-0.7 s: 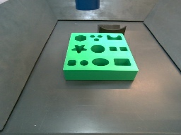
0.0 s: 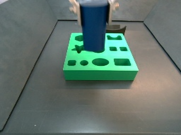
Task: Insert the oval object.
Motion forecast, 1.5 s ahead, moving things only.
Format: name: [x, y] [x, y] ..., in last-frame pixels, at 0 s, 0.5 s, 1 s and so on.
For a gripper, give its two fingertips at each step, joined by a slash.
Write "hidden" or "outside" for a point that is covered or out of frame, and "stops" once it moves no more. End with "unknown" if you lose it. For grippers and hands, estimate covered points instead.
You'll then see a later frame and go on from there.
blue oval peg: [94, 26] [101, 38] [104, 51] [102, 59]
robot gripper: [80, 26]/[109, 24] [90, 38]/[112, 37] [93, 51]/[115, 50] [92, 58]/[112, 58]

